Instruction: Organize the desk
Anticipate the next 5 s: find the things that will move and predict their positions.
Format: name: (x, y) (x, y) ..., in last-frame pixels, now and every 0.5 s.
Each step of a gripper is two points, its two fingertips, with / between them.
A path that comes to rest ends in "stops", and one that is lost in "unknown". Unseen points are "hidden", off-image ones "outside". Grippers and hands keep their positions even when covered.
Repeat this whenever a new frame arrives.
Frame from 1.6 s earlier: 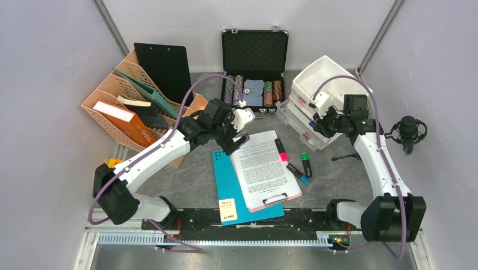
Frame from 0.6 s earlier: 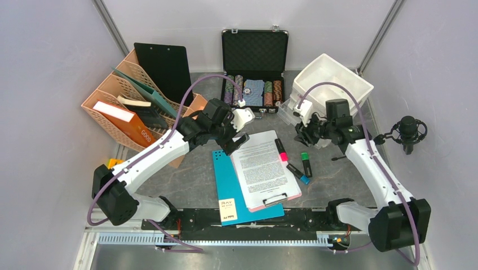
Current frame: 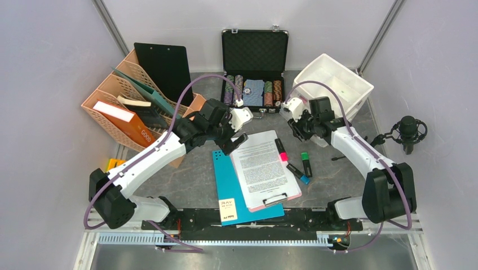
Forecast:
robot's left gripper: (226, 127)/(238, 146) (226, 127)/(237, 146) (227, 127)/(239, 145) (255, 125)/(269, 136) (280, 129)/(293, 129) (286, 129)/(298, 126) (295, 128)/(303, 125) (301, 127)/(308, 123) (303, 125)/(308, 120) (301, 127)/(304, 122) (300, 130)/(303, 124)
robot's right gripper: (294, 134)/(298, 129) (302, 121)/(308, 116) (300, 124)/(307, 117) (313, 106)/(323, 97) (340, 96)/(350, 89) (340, 102)/(344, 99) (338, 101)/(339, 99) stops

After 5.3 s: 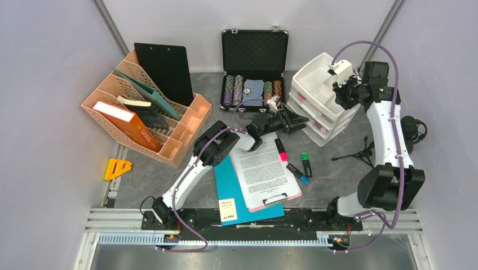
robot's left gripper: (306, 125)/(309, 120) (302, 132)/(306, 126) (306, 127)/(310, 122) (307, 127)/(309, 122) (305, 128)/(307, 124) (303, 130)/(304, 127) (296, 125)/(300, 125) (293, 114)/(294, 129) (297, 120)/(290, 137) stops

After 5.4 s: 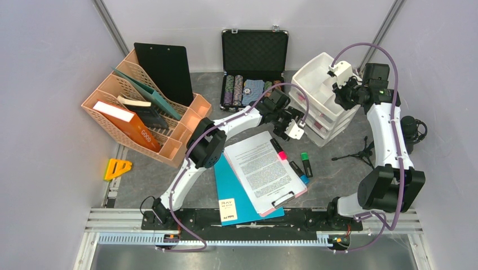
robot's left gripper: (300, 120)/(291, 135) (300, 123)/(288, 135) (299, 124)/(287, 133) (302, 127)/(291, 136) (302, 133)/(290, 142) (305, 124)/(293, 134) stops

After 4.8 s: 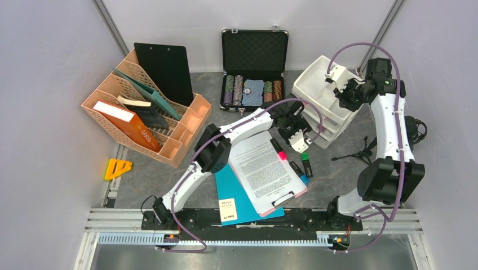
clear plastic drawer: (321, 116) (321, 116) (321, 116) (321, 116) (320, 118) (317, 121) (317, 122) (316, 123) (312, 128) stops
robot's left gripper: (305, 126)/(294, 136) (305, 127)/(294, 136) (305, 128)/(295, 136) (304, 129)/(298, 133) (303, 130)/(300, 132) (298, 135)/(295, 137) (295, 138)/(291, 141) (296, 137)/(286, 146) (301, 123)/(291, 139) (296, 114)/(289, 134) (264, 107)/(268, 130)
robot's right gripper: (342, 105)/(342, 105) (342, 105)/(342, 105) (342, 105)/(342, 104) (342, 105)/(342, 104) (343, 105)/(343, 104) (343, 105)/(343, 104) (343, 105)/(343, 104) (344, 106)/(345, 104) (348, 107)/(354, 100) (346, 101)/(357, 91) (336, 109)/(355, 90)

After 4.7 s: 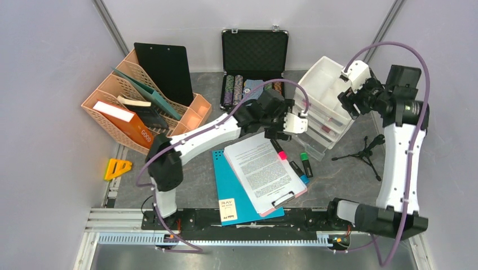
green-capped highlighter: (306, 165) (306, 165) (306, 165) (306, 165) hidden hidden (303, 157) (304, 153) (306, 148) (308, 142) hidden
robot's left gripper: (283, 109)/(281, 131) (239, 117)/(246, 140) (207, 120)/(218, 141) (207, 122)/(217, 142) (207, 122)/(217, 142) (206, 122)/(217, 142) (206, 120)/(217, 141) (205, 119)/(216, 140) (203, 119)/(215, 139) (203, 120)/(215, 140) (201, 123)/(212, 143)
robot's right gripper: (343, 104)/(358, 90) (327, 124)/(344, 106) (304, 156)/(311, 136) (302, 168)/(306, 155) (304, 168)/(310, 155) (305, 170)/(309, 161) (305, 166)/(306, 163) (307, 137)/(309, 134) (305, 140)/(310, 132) (291, 138)/(297, 128) (278, 151)/(283, 142)

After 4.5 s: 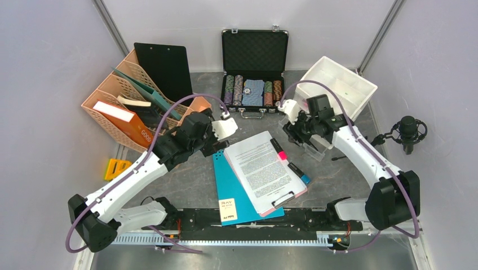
pink-capped highlighter: (279, 148) (279, 148) (279, 148) (280, 146) (291, 123) (301, 129) (299, 135) (299, 136) (299, 136) (299, 136) hidden
blue-capped highlighter: (299, 173) (299, 173) (299, 173) (299, 173) (299, 173) (299, 173) (299, 173) (299, 173) (299, 173) (300, 163) (301, 136)
robot's right gripper: (289, 140)/(295, 130) (279, 152)/(283, 143) (277, 157)/(282, 148) (278, 154)/(280, 150) (290, 128)/(293, 123) (305, 134)/(308, 129) (305, 136)/(311, 127) (297, 160)/(303, 148) (296, 179)/(300, 166) (297, 171)/(299, 167) (299, 135)/(301, 131)

